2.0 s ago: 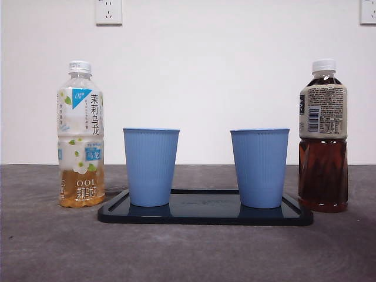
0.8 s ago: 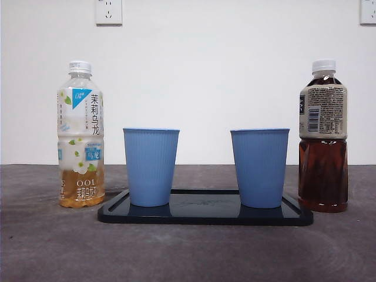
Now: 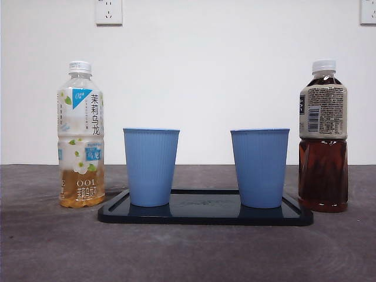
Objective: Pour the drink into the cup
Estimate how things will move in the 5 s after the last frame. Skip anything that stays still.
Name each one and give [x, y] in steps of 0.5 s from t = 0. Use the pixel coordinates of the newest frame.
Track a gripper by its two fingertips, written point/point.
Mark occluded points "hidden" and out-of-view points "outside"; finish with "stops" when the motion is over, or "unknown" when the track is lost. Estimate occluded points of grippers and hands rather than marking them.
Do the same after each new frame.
dark tea bottle: [323, 137] [323, 137] [323, 137] [323, 137] [324, 137] [330, 137] [343, 99] [362, 63] [347, 80] [340, 86] [339, 86]
right gripper: outside outside [323, 120]/[373, 140] [303, 142]/[356, 148] [300, 149]/[348, 154] [306, 147]/[341, 151] [324, 112]/[356, 105] [364, 84]/[375, 69] [360, 99]/[371, 86] [357, 104]/[367, 90] [356, 102]/[365, 89]

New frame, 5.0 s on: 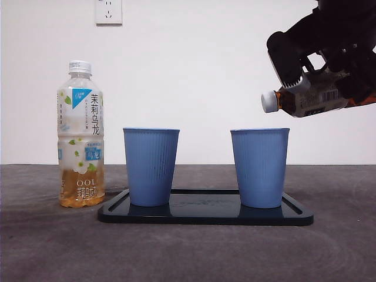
dark tea bottle: [339, 87] [338, 62] [341, 57] [337, 116] [319, 139] [316, 139] [324, 138] stops
left gripper: outside outside outside outside outside outside outside outside [67, 90]/[19, 110] [84, 123]/[37, 137] [101, 147]/[56, 156]
right gripper: [356, 103]/[365, 90] [349, 84]/[362, 71] [318, 70]/[351, 63] [314, 127]/[350, 126] [298, 148]/[333, 147] [296, 149]/[331, 147] [301, 145]/[347, 142] [315, 118]/[353, 119] [326, 33]/[361, 62] outside outside

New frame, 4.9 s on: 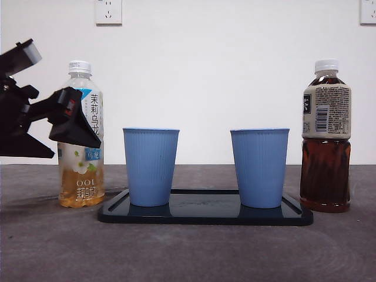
jasmine oolong bottle with white label: [81, 136] [81, 136] [73, 136] [52, 107] [43, 78] [53, 81] [62, 88] [66, 91] [69, 92] [73, 79] [80, 39]
left gripper: [99, 145]/[53, 155] [105, 151]/[61, 158] [93, 152]/[58, 156] [56, 126]/[32, 121] [32, 102]/[14, 93] [36, 100]/[22, 91] [43, 103]/[32, 93] [45, 105]/[36, 95] [48, 106]/[38, 96] [58, 96]/[46, 86] [82, 61]/[58, 52]

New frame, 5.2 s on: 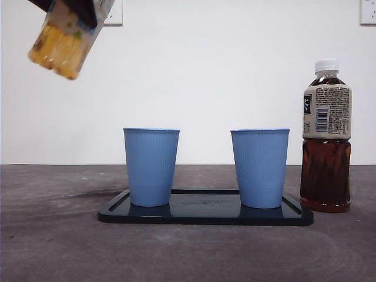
jasmine oolong bottle with white label: [83, 6] [74, 48] [62, 80] [70, 116] [74, 135] stops
left gripper: [95, 26]/[61, 18] [94, 65]/[54, 63] [85, 98]/[46, 103] [92, 133]/[55, 138] [96, 151]/[59, 156] [97, 151]/[59, 156] [103, 152]/[52, 158] [96, 144]/[37, 150] [80, 138]/[17, 146] [59, 72]/[0, 83] outside

